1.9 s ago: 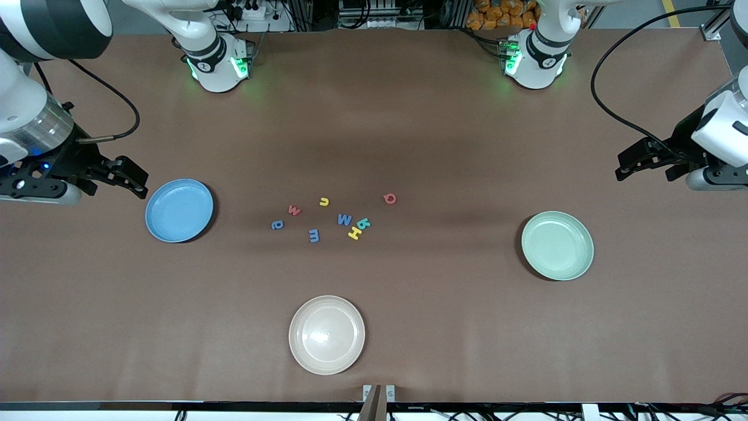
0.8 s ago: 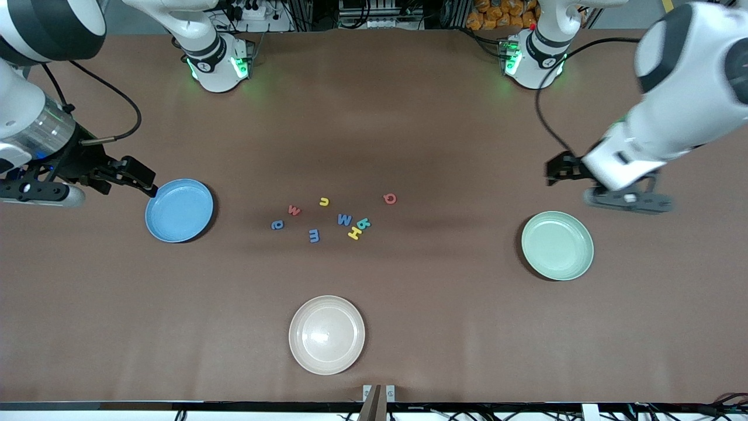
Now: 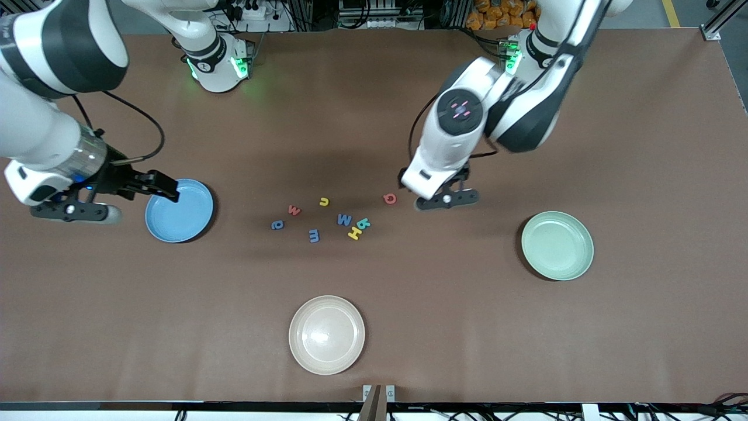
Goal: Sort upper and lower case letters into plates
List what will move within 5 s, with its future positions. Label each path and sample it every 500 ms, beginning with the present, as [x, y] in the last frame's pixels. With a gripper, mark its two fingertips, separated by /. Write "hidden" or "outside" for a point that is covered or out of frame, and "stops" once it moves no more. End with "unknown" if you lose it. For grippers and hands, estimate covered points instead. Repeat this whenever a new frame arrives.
robot's left gripper: [412, 188]/[449, 183] [386, 206]/[417, 196] [374, 199]/[403, 190] [376, 205]/[404, 196] [377, 204]/[404, 195] [377, 205]/[400, 197] [377, 205]/[396, 199] [381, 204]/[393, 200] [383, 204]/[393, 200] [403, 219]/[414, 214] [471, 243]/[482, 238]
robot's right gripper: [135, 196]/[176, 198] [159, 198]/[198, 199] [216, 217]/[251, 214] [242, 228]/[274, 224] [255, 229]/[284, 225] [262, 228]/[290, 224] [267, 229]/[286, 226] [272, 229]/[285, 226] [268, 225]/[280, 224] [225, 222]/[238, 219] [181, 222]/[192, 216]

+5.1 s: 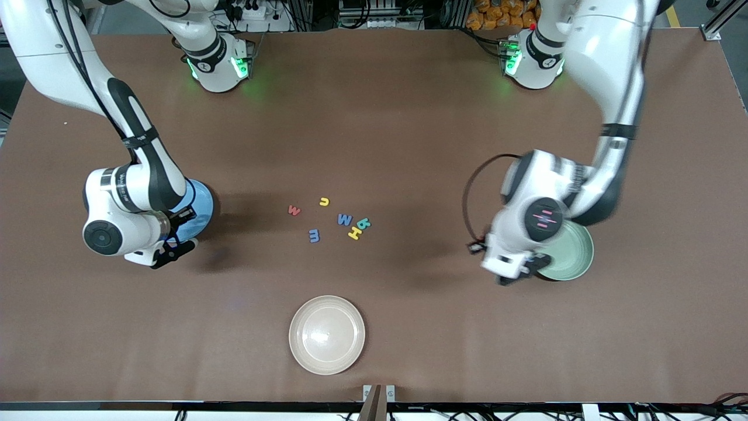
robot's left gripper: [481, 246]/[492, 241] [566, 255]/[578, 253] [564, 251]/[581, 250] [562, 254]/[596, 254] [546, 255]/[581, 255] [516, 246]/[552, 252] [481, 227]/[517, 232] [432, 206]/[466, 217] [386, 206]/[416, 219] [361, 218]/[391, 230] [354, 226]/[384, 237]
robot's right gripper: [181, 222]/[192, 215] [179, 225]/[205, 210] [229, 218]/[257, 210] [266, 211]/[295, 216] [284, 206]/[310, 214] [284, 207]/[306, 214] [289, 209]/[301, 213] [288, 208]/[299, 212] [248, 209]/[260, 210] [188, 213]/[199, 209] [187, 213]/[198, 207]

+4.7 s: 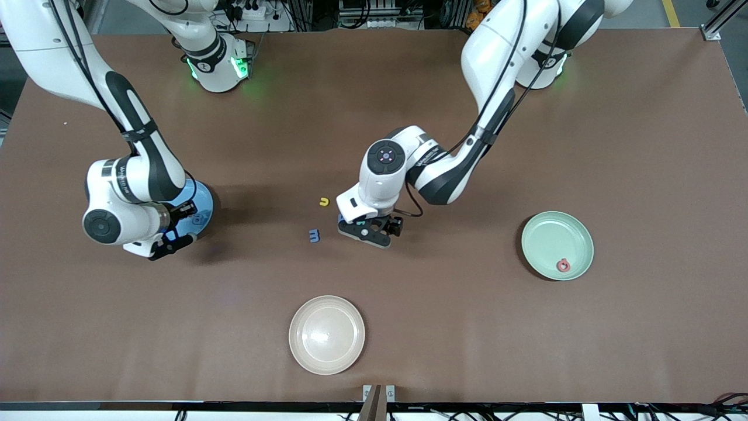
robot's left gripper: [355, 224]/[386, 234] [354, 225]/[383, 235] [352, 218]/[380, 230] [351, 218]/[378, 229] [352, 218]/[379, 229] [353, 218]/[379, 229] [353, 218]/[377, 228] [356, 220]/[374, 228] [356, 220]/[369, 226] stops
robot's right gripper: [182, 215]/[193, 210] [187, 214]/[198, 207] [182, 217]/[206, 203] [194, 214]/[219, 203] [209, 209]/[236, 201] [214, 208]/[241, 201] [216, 208]/[244, 200] [221, 206]/[249, 200] [229, 204]/[257, 199] [230, 204]/[258, 199] [236, 205]/[264, 200]

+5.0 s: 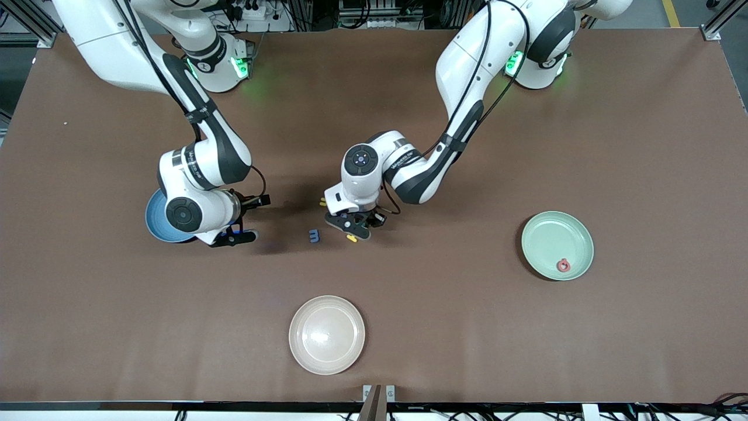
teal letter R: hidden [368, 227] hidden hidden hidden hidden hidden [561, 248] stops
yellow letter u: [324, 201] [324, 201] [324, 201] [324, 201] hidden hidden hidden hidden hidden hidden [186, 216]
robot's left gripper: [358, 221]/[366, 225] [366, 223]/[374, 226] [412, 226]/[422, 229] [508, 246]/[518, 248] [572, 242]/[581, 245] [543, 241]/[571, 249] [489, 247]/[522, 253] [441, 248]/[474, 254] [412, 243]/[445, 251] [369, 229]/[400, 238] [351, 235]/[381, 241]
robot's right gripper: [235, 204]/[264, 200] [238, 204]/[267, 200] [261, 199]/[291, 197] [301, 192]/[329, 197] [309, 194]/[334, 200] [314, 197]/[334, 203] [320, 199]/[330, 202] [315, 199]/[323, 202] [254, 203]/[263, 204] [190, 205]/[198, 202] [176, 208]/[186, 201]

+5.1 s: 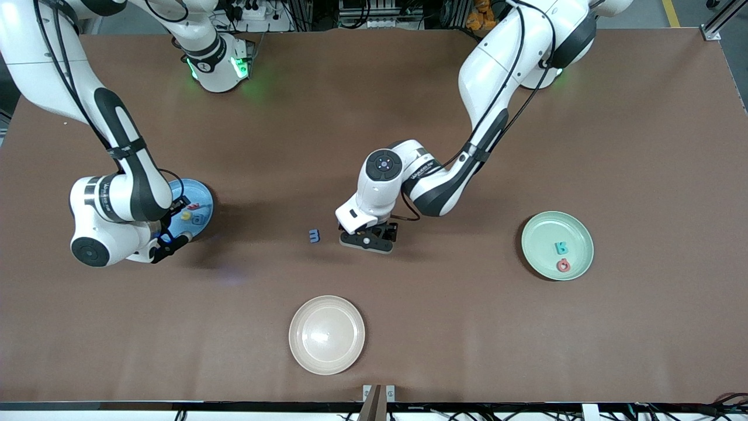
robot's left gripper: [349, 236]/[380, 242] [339, 236]/[369, 242] [342, 237]/[371, 242] [342, 235]/[371, 241] [342, 236]/[371, 242] [344, 237]/[369, 242] [344, 237]/[368, 242] [347, 238]/[364, 242] [348, 239]/[359, 241] [348, 239]/[359, 241] [378, 255]/[390, 255]
robot's right gripper: [175, 209]/[188, 200] [179, 212]/[202, 198] [193, 208]/[220, 204] [227, 208]/[255, 209] [248, 205]/[276, 209] [257, 208]/[286, 211] [252, 214]/[281, 218] [267, 216]/[296, 223] [270, 219]/[299, 227] stops

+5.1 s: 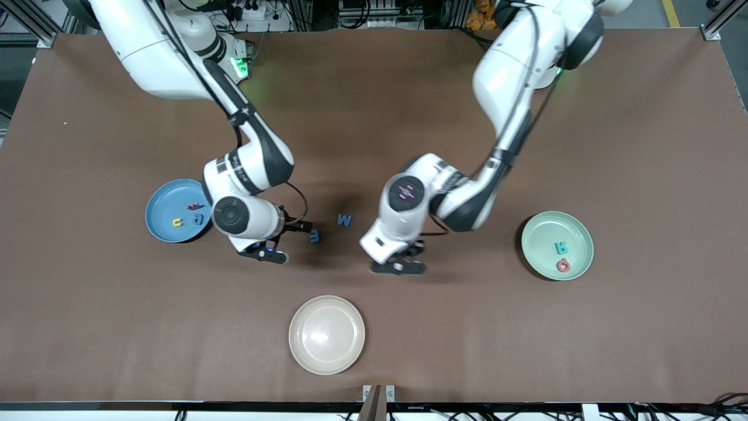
blue letter m: [313, 235] [313, 235] [313, 235] [313, 235] [310, 236] [271, 229] [227, 220] [187, 212] stops
robot's left gripper: [385, 257]/[398, 257] [484, 273]/[497, 274] [546, 260]/[558, 263] [545, 248]/[566, 254] [528, 250]/[561, 258] [457, 230]/[490, 236] [377, 204]/[409, 209] [345, 210]/[376, 213] [333, 213]/[364, 215] [333, 216]/[363, 219] [333, 219]/[362, 222]
robot's right gripper: [275, 220]/[305, 226] [289, 228]/[319, 232] [297, 231]/[325, 234] [304, 232]/[320, 234] [307, 233]/[316, 234] [270, 232]/[279, 233] [197, 214]/[205, 212] [177, 205]/[184, 201] [167, 210]/[188, 197] [142, 211]/[171, 199] [137, 191]/[175, 184]

